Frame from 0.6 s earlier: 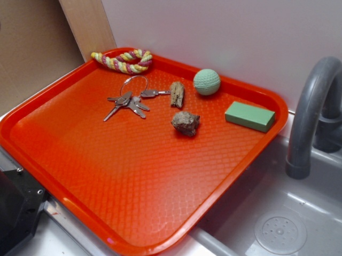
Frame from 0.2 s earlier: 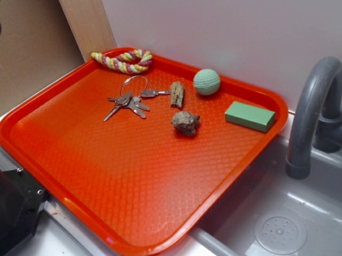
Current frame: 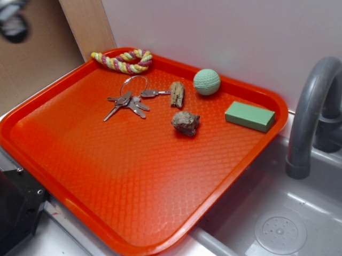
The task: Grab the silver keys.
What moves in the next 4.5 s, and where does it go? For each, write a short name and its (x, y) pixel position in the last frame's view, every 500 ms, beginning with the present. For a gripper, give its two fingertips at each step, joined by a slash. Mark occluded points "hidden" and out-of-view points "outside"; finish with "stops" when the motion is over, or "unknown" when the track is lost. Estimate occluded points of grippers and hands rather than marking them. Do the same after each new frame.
silver keys on wire ring: (132, 99) (132, 99) (132, 99) (132, 99) (132, 100) (118, 83) (63, 32) (74, 10) (81, 12) (80, 13)
robot's right gripper: outside/(18, 35) (83, 35)/(102, 51) (116, 64)/(136, 80) (128, 88)/(148, 105) (136, 94)/(145, 101) (116, 65)/(121, 69) (58, 11)/(64, 14) outside outside outside

